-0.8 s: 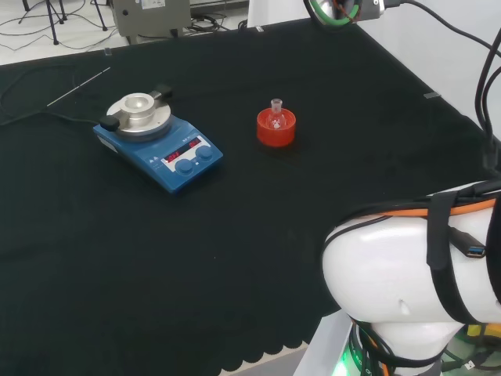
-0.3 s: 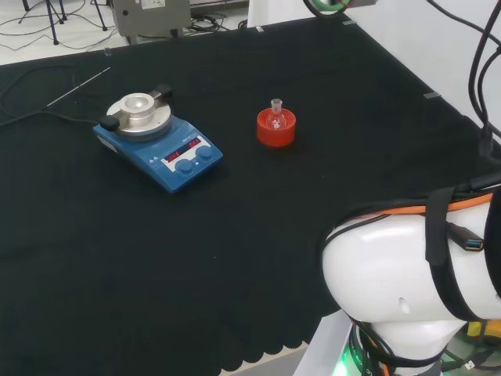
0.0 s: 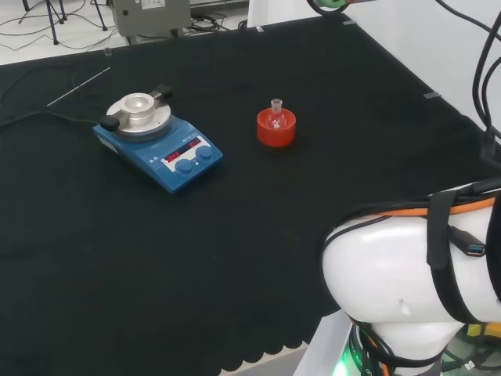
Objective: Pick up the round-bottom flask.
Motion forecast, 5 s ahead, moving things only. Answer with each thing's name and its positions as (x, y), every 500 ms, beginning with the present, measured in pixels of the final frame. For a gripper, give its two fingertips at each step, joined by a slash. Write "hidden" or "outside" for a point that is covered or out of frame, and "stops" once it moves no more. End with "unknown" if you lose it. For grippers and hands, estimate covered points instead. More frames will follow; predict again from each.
robot gripper: outside outside (258, 8)/(272, 0) (270, 28)/(284, 12) (281, 49)/(295, 25) (293, 69)/(307, 37) (283, 92)/(296, 65) (278, 98)/(291, 73) (273, 105)/(286, 81) (269, 110)/(282, 87) (270, 113)/(281, 95)

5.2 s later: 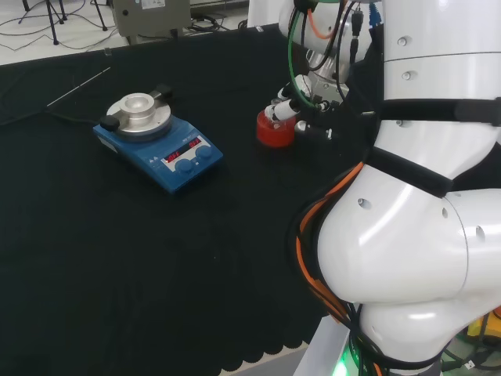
robot gripper: (271, 115)/(279, 99) (273, 116)/(278, 103) (276, 114)/(279, 103) (279, 112)/(279, 103) (276, 99)/(279, 88) (268, 99)/(274, 84) (263, 106)/(270, 90) (258, 112)/(266, 98) (254, 118)/(262, 105) (254, 118)/(262, 107) (257, 115)/(264, 104)

